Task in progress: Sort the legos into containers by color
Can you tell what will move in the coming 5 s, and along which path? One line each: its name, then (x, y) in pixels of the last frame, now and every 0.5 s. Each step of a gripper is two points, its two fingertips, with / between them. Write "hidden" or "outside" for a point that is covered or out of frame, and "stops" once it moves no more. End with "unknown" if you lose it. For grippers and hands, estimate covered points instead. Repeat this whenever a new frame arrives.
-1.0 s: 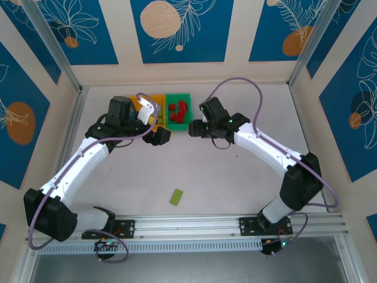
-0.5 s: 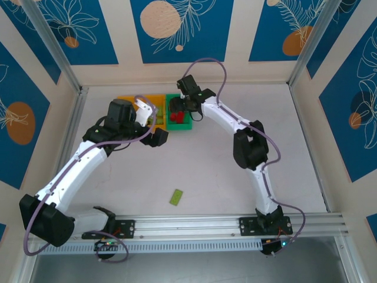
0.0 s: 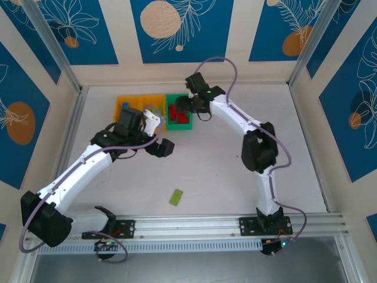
lime green lego brick: (176, 197) (176, 197) (176, 197) (175, 197) (172, 197) (172, 197) (172, 197) (175, 194) (183, 187) hidden (157, 104)
robot's left gripper: (156, 137)/(173, 146) (164, 178)/(180, 189) (167, 182)/(181, 197) (170, 187)/(180, 194) (167, 185)/(177, 191) (138, 142)/(154, 141) (116, 130)/(135, 125) (114, 132)/(134, 127) (115, 130)/(135, 127) (127, 128)/(145, 129) (121, 128)/(143, 130)
robot's right gripper: (180, 107)/(195, 107) (205, 105)/(221, 109) (209, 104)/(226, 109) (214, 100)/(231, 106) (215, 106)/(232, 111) (186, 177)/(204, 174) (168, 200)/(185, 188) (173, 197)/(183, 189) (183, 189)/(188, 185) (173, 123)/(179, 122) (152, 108)/(162, 105)

